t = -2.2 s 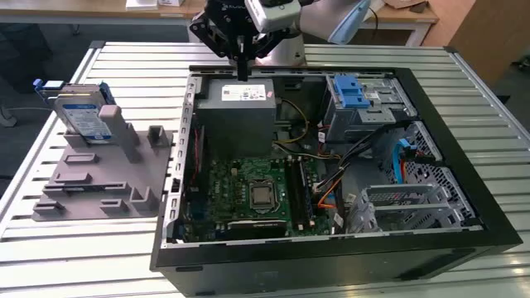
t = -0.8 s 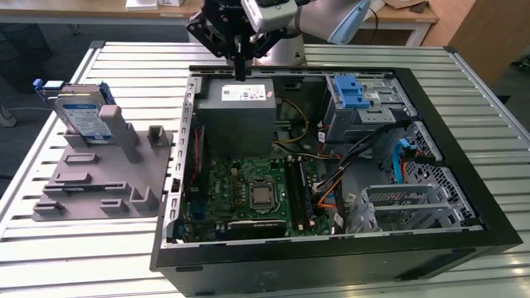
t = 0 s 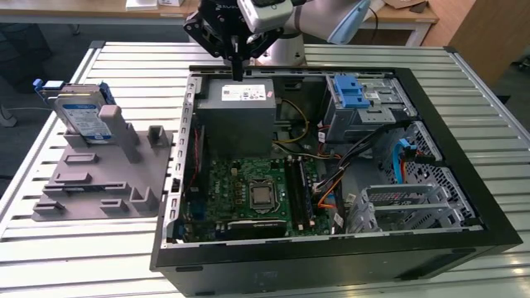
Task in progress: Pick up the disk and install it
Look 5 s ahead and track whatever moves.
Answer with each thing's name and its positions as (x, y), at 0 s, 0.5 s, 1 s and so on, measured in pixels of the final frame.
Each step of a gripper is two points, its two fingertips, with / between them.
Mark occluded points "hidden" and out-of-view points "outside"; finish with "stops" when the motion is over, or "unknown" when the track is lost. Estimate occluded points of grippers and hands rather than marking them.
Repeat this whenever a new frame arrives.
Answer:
gripper: (241, 79)/(240, 79) (240, 79)/(239, 79) (239, 79)/(239, 79) (238, 79)/(238, 79) (238, 79)/(238, 79) (237, 79)/(237, 79) (237, 79)/(236, 79) (236, 80)/(235, 80) (231, 80)/(230, 80) stops

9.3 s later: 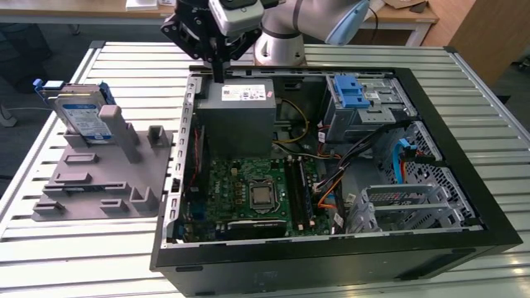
gripper: (223, 81)/(222, 81) (222, 81)/(221, 81) (221, 81)/(221, 81) (220, 81)/(220, 81) (220, 81)/(220, 81) (220, 81)/(219, 81) (215, 80)/(214, 80) (206, 76)/(206, 76) stops

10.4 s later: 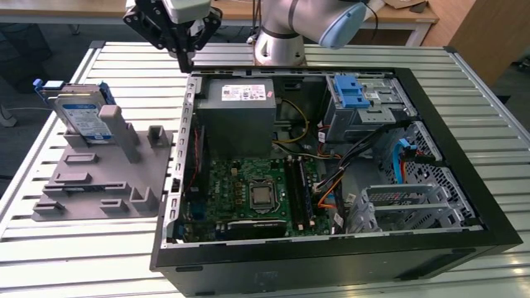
gripper: (190, 72)/(190, 72) (189, 71)/(189, 71) (188, 71)/(188, 71) (188, 71)/(188, 71) (187, 71)/(186, 71) (186, 71)/(186, 71) (185, 71)/(185, 71) (183, 71)/(183, 71) (176, 69)/(176, 69) (165, 69)/(165, 69) (151, 69)/(150, 69)

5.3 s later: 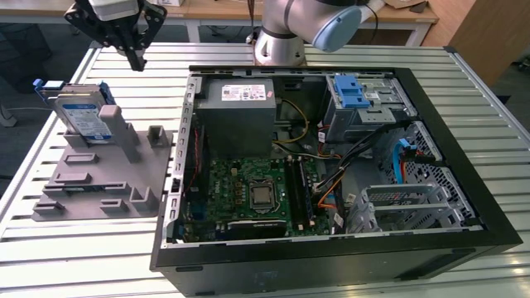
gripper: (143, 70)/(143, 70) (140, 70)/(139, 70) (139, 70)/(139, 70) (134, 70)/(134, 70) (123, 70)/(123, 70) (109, 69)/(108, 69) (94, 69)/(94, 69) (91, 69)/(91, 69) (90, 70)/(90, 70) (84, 69)/(83, 69) (71, 68)/(71, 68)

